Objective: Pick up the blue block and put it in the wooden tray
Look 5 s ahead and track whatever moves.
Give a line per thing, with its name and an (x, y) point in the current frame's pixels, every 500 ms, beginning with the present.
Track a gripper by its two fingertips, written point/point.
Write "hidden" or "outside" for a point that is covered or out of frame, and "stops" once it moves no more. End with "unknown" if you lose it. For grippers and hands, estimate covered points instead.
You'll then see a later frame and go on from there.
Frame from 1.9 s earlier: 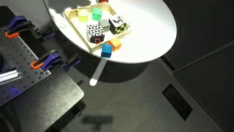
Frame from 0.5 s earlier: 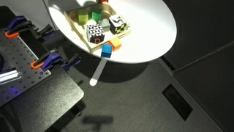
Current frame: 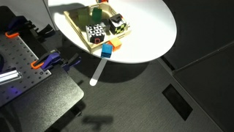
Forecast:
gripper: outside (120, 11)/outside (120, 11)/outside (116, 22)/(110, 8) (111, 36)/(106, 24) (115, 47)/(110, 34) (116, 53)/(112, 40) (113, 54)/(111, 41) (112, 54)/(110, 41) stops

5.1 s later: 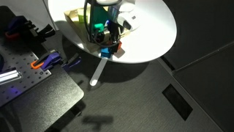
blue block: (107, 51) (107, 51) (107, 51) (107, 51) (107, 52) (107, 53) (110, 49) (113, 40) (112, 27) (107, 21) (101, 18)
gripper: (111, 53)/(111, 41) (110, 54)/(109, 42) (107, 56)/(106, 44) (107, 56)/(106, 44) (106, 58)/(105, 45) (106, 57)/(106, 49) (109, 52)/(109, 45) (112, 44)/(111, 36) (112, 29)/(111, 21) (110, 16)/(108, 9) (111, 16)/(108, 4)

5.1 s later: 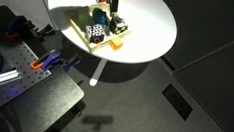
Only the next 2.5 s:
gripper: (111, 17)/(108, 4) (107, 21)/(102, 8) (106, 18)/(98, 6) (108, 5)/outside outside outside

